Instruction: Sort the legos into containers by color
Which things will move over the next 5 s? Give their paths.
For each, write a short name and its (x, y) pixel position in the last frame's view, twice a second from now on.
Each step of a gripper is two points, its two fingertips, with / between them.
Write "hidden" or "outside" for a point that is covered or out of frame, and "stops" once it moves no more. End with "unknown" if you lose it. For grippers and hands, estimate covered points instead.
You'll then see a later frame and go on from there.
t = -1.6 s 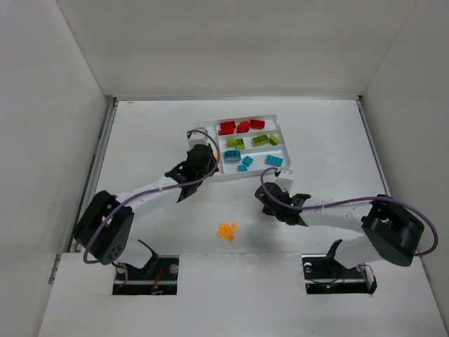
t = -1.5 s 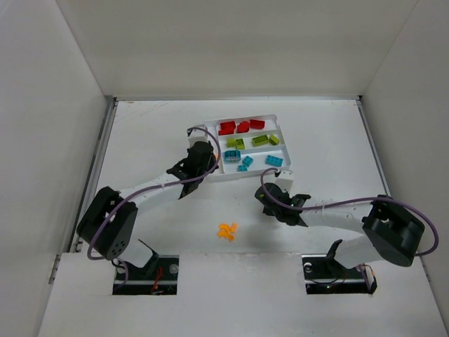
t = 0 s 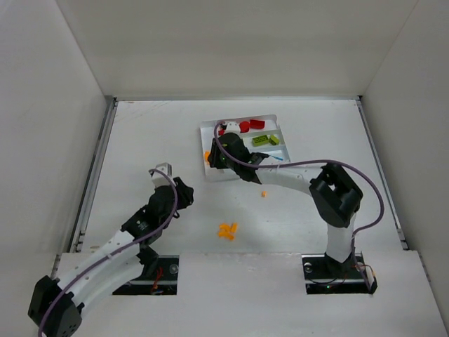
tiny orange lego: (264, 194) hidden hidden hidden hidden hidden (220, 172) stops
long orange lego: (223, 234) (223, 234) (223, 234) (223, 234) (223, 234) (223, 234) (223, 234) hidden hidden (224, 210) hidden
robot's left gripper: (184, 189)/(191, 188) (207, 221)/(215, 223) (215, 229)/(222, 232) (214, 226)/(222, 229) (203, 211)/(211, 211) (208, 230)/(217, 232) (213, 233)/(223, 237) (219, 229)/(226, 233) (222, 228)/(226, 230) (212, 188)/(216, 188) (211, 147)/(215, 146)
robot's right gripper: (209, 158)/(215, 158) (239, 167)/(241, 167) (261, 193)/(272, 194) (263, 191)/(265, 191) (226, 159)/(228, 159) (209, 159)/(218, 159) (220, 164)/(229, 164) (229, 169)/(238, 169) (245, 171)/(254, 171) (254, 184)/(257, 184) (250, 188)/(253, 188)

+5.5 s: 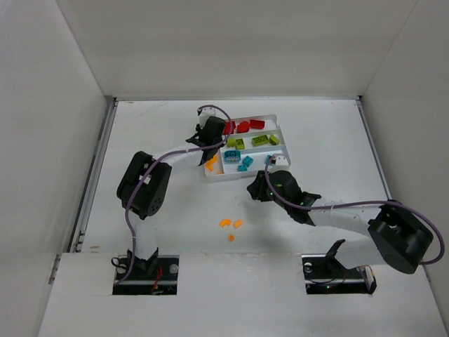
curved orange lego: (225, 223) (225, 223) (225, 223) (225, 223) (225, 223) (225, 223) hidden (209, 196) (198, 188) (205, 173) (215, 151)
orange lego brick: (238, 224) (238, 224) hidden hidden hidden hidden hidden hidden (217, 169) stops
robot's left gripper: (210, 140)/(216, 139) (208, 150)/(214, 149) (208, 196)/(216, 196) (202, 203)/(213, 203) (211, 217)/(224, 220) (219, 220)/(228, 224) (222, 221)/(226, 222) (205, 198)/(209, 198) (194, 193)/(198, 192) (201, 179)/(205, 178) (209, 157)/(215, 155)
robot's right gripper: (247, 187)/(254, 187) (245, 193)/(250, 192) (233, 222)/(246, 215) (233, 225)/(242, 220) (238, 219)/(245, 216) (241, 207)/(248, 205) (247, 195)/(254, 194) (220, 175)/(226, 174) (211, 160)/(221, 158) (228, 166)/(231, 166) (231, 222)/(243, 215)

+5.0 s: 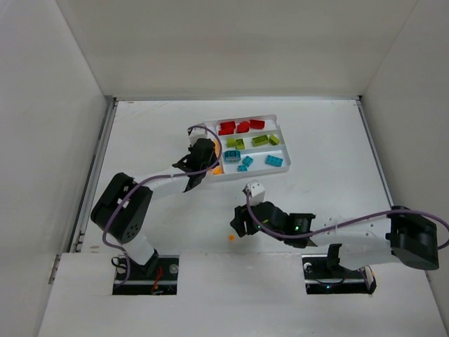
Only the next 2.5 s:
robot's left gripper: (209, 157)/(215, 155) (195, 156)/(218, 151) (170, 181)/(193, 173) (166, 192)/(188, 182) stops
robot's right gripper: (231, 222)/(243, 215) (227, 239)/(236, 233) (227, 237)/(233, 233) (223, 220)/(226, 218) (211, 164)/(215, 162) (215, 161)/(224, 158)

